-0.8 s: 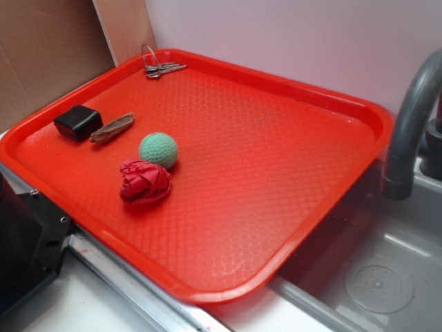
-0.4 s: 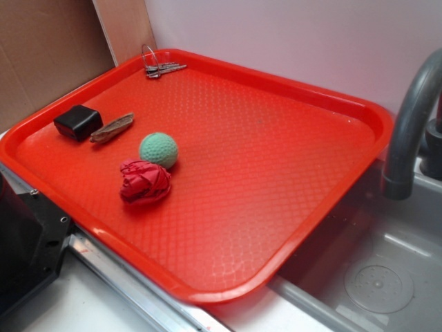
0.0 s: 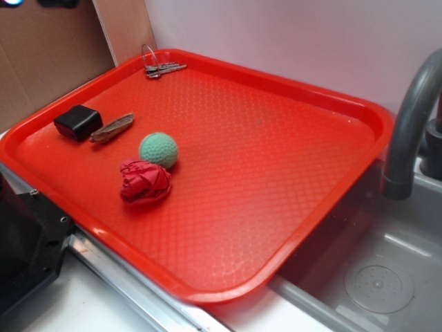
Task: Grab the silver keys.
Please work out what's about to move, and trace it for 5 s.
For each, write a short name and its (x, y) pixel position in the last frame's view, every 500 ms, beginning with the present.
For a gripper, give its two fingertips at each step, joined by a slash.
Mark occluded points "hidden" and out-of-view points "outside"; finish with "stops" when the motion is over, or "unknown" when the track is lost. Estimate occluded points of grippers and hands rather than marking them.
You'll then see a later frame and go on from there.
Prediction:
silver keys on a wire ring: (160, 68) (160, 68) (160, 68) (160, 68) (160, 68) (160, 68) (160, 68) (160, 68) (159, 68) (155, 69) (149, 71)
robot's right gripper: (27, 10)/(72, 12) (66, 26)/(115, 14) (89, 57)/(136, 38) (89, 57)/(136, 37) (106, 63)/(151, 49) (132, 59)/(174, 48) (133, 67)/(175, 58) (142, 73)/(165, 69) (142, 72)/(177, 67) (151, 69)/(170, 66) (149, 65)/(161, 63)

